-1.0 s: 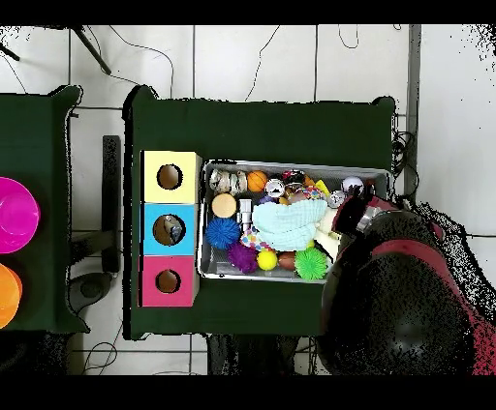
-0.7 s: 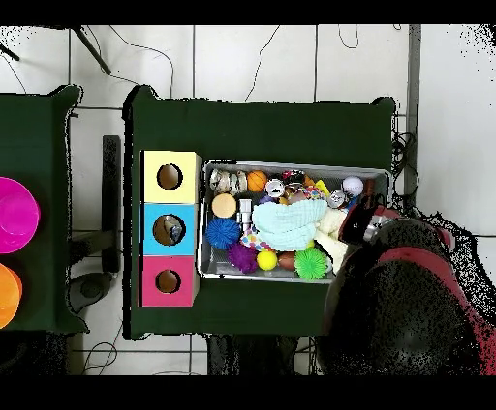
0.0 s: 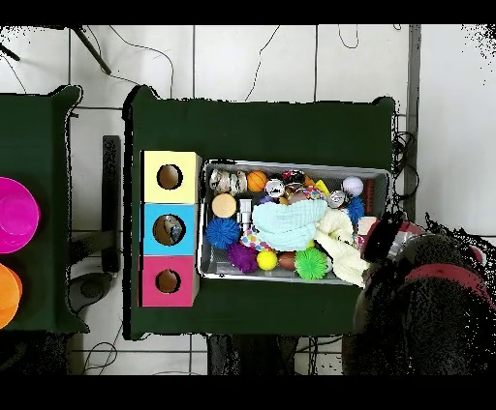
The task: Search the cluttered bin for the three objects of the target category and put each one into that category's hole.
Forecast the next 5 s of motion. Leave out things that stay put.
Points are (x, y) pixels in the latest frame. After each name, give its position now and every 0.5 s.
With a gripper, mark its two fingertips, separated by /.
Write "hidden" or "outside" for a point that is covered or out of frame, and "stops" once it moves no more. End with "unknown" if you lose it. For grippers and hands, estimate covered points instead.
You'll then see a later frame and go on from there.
gripper: (412, 217)/(441, 227) (414, 211)/(444, 220) (400, 211)/(429, 218) (399, 220)/(425, 227) (400, 219)/(426, 226) (392, 218)/(417, 225) (389, 214)/(414, 219) (386, 212)/(411, 217) (382, 215)/(407, 219) (354, 209)/(379, 211) (333, 211)/(357, 212)

